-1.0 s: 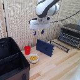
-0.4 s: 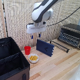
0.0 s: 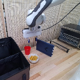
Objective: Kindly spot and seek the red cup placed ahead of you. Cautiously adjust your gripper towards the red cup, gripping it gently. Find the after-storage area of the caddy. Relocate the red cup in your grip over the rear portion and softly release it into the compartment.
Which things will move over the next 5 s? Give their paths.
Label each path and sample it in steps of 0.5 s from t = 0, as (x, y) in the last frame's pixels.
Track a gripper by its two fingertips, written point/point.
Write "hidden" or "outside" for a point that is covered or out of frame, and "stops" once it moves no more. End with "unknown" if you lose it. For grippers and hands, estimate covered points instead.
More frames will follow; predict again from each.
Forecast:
red cup: (28, 50) (28, 50) (28, 50) (28, 50) (27, 48) (27, 46) (26, 44) (28, 37) (28, 31) (25, 25) (17, 23)
dark blue book: (45, 48) (45, 48) (45, 48) (45, 48) (44, 48) (43, 49) (42, 50) (41, 54) (40, 56) stops
white bowl with waffle: (34, 58) (34, 58) (34, 58) (34, 58) (34, 58) (34, 58) (34, 58) (29, 62) (28, 63) stops
gripper: (36, 41)/(30, 42) (34, 44)/(28, 46) (34, 48)/(28, 49) (34, 49)/(28, 51) (32, 50)/(29, 50) (29, 50)/(29, 50) (29, 44)/(29, 44) (31, 37)/(31, 37) (32, 30)/(31, 30) (28, 25)/(28, 25) (21, 23)/(21, 23)

